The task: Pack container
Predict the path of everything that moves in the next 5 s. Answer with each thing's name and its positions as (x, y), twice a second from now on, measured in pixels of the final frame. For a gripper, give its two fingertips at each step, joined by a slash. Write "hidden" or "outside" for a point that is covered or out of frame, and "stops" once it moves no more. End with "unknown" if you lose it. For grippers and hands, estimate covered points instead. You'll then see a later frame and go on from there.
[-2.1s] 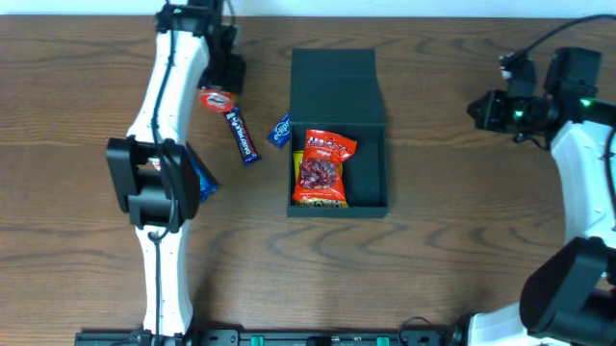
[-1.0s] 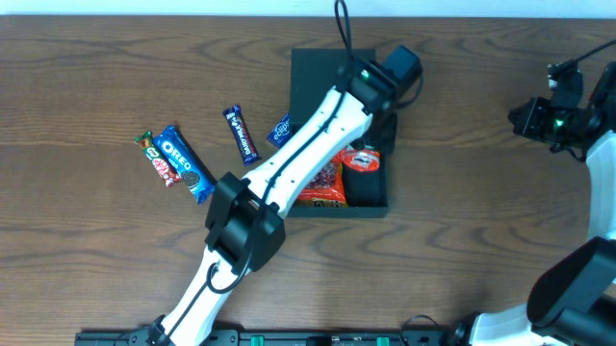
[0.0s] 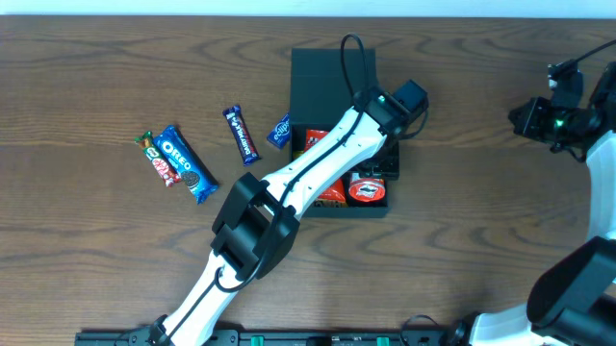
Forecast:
blue Eclipse gum pack: (282, 130) (282, 130) (282, 130) (282, 130) (282, 130) (284, 131) (283, 133) (282, 133) (279, 124) (276, 113) (272, 103)
dark box with open lid: (338, 133) (338, 133) (338, 133) (338, 133) (338, 133) (341, 132) (349, 134) stops
robot's left gripper: (353, 175)/(381, 177) (346, 175)/(390, 177) (364, 126)/(365, 127) (251, 67)/(255, 67) (249, 106)/(273, 118) (262, 104)/(288, 130) (273, 116)/(295, 140) (280, 121)/(295, 138) (277, 122)/(290, 137) (276, 124)/(286, 134) (270, 96)/(281, 106)

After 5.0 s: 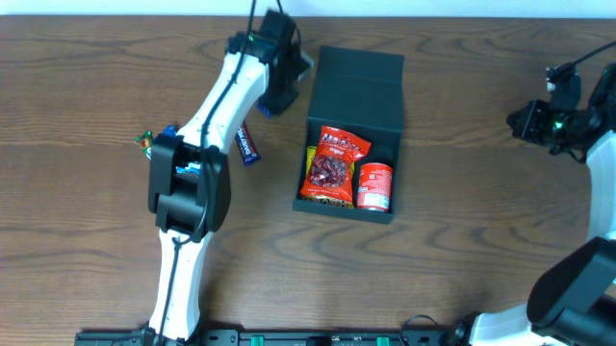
blue Eclipse gum pack: (272, 103) (337, 106) (377, 133) (392, 144) (391, 146) (378, 144) (378, 148) stops
robot's left gripper: (270, 96)/(281, 106) (333, 91)/(335, 109) (382, 117)/(377, 134) (396, 134)/(391, 150) (395, 138)/(391, 153) (378, 136)/(375, 151) (380, 129)/(377, 154) (382, 109)/(382, 149) (376, 92)/(379, 110) (309, 85)/(310, 86) (221, 92)/(222, 92)
robot's right gripper: (509, 118)/(509, 118) (508, 119)/(508, 119) (507, 121)/(507, 121) (507, 122)/(507, 122) (507, 122)/(507, 122) (507, 122)/(507, 122) (507, 122)/(507, 122) (507, 122)/(507, 122) (507, 122)/(507, 122) (475, 126)/(475, 126) (409, 148)/(409, 148)

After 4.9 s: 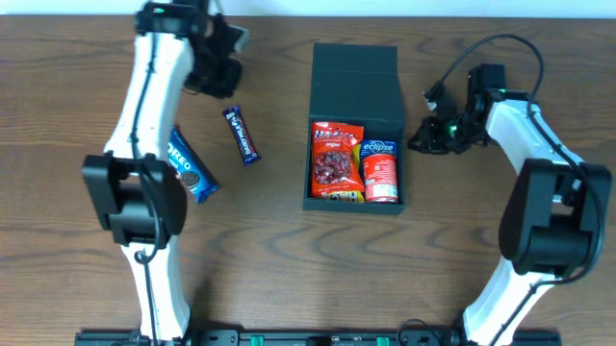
small red can: (380, 179) (362, 177) (353, 177) stops
blue Eclipse gum pack: (378, 149) (358, 148) (349, 147) stops
dark box with open lid: (355, 129) (334, 129) (324, 130) stops
red Hacks candy bag: (336, 159) (317, 162) (308, 164) stops
yellow candy bag: (339, 173) (320, 174) (312, 174) stops
robot's left gripper: (233, 91)/(233, 92) (207, 89)/(208, 89) (206, 92)/(207, 92) (210, 112)/(211, 112) (223, 109)/(223, 109) (201, 124)/(202, 124) (179, 160)/(180, 160) (162, 164)/(200, 140) (170, 176)/(203, 147) (174, 174)/(205, 144) (181, 177)/(208, 150)
robot's right gripper: (411, 144)/(411, 144) (383, 145)/(383, 145) (371, 148)/(371, 148) (402, 116)/(402, 116) (405, 111)/(405, 111) (407, 115)/(407, 115) stops

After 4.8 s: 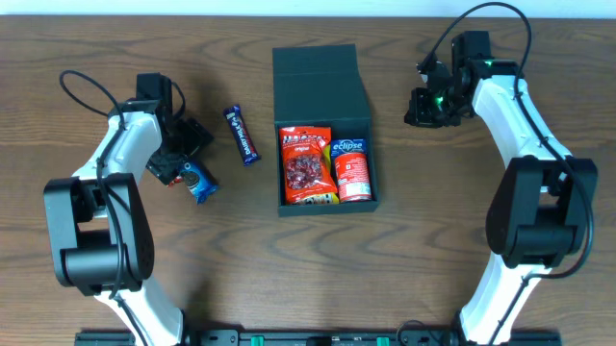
blue Oreo pack: (185, 163) (189, 160) (190, 159) (191, 159) (202, 154) (290, 130) (306, 148) (300, 156) (293, 164) stops
robot's left gripper: (177, 173)/(205, 146) (183, 173)/(206, 150) (187, 169)/(202, 155) (188, 170)/(201, 159) (185, 159)/(200, 150) (279, 121)/(298, 122) (298, 148)/(317, 147) (294, 163)/(311, 161) (284, 171)/(302, 170) (281, 167)/(312, 166) (300, 133)/(301, 133)
robot's right gripper: (407, 119)/(407, 119) (407, 119)/(407, 119) (407, 119)/(407, 119) (407, 119)/(407, 119) (411, 119)/(411, 119) (445, 119)/(445, 119) (444, 122)/(444, 122) stops

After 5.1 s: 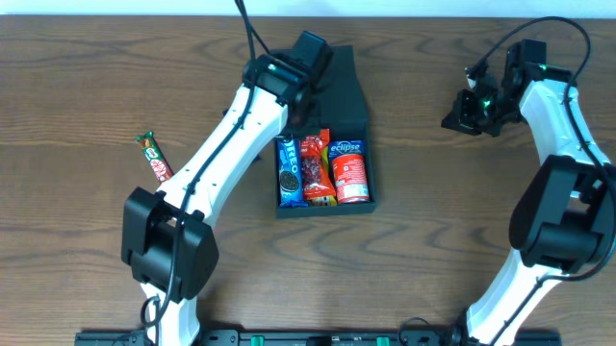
robot's left gripper: (295, 130)/(296, 130) (204, 123)/(205, 123) (189, 153)/(189, 153) (232, 133)/(239, 129) (229, 136)/(247, 124) (232, 143)/(248, 133) (233, 144)/(248, 134) (233, 145)/(249, 135) (236, 145)/(249, 138) (236, 142)/(245, 139) (235, 148)/(244, 145)

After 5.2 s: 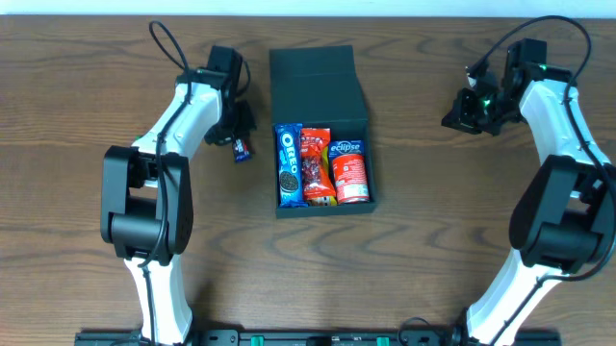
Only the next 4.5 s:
dark blue Dairy Milk bar: (236, 131) (261, 116) (301, 123) (317, 143) (312, 156) stops
robot's left gripper: (233, 139)/(240, 137) (245, 113)/(252, 112) (302, 127)/(310, 127) (315, 147)/(322, 146) (308, 156)/(322, 155) (303, 156)/(321, 154) (289, 142)/(302, 141) (174, 135)/(189, 129) (155, 175)/(172, 162) (149, 174)/(169, 155)

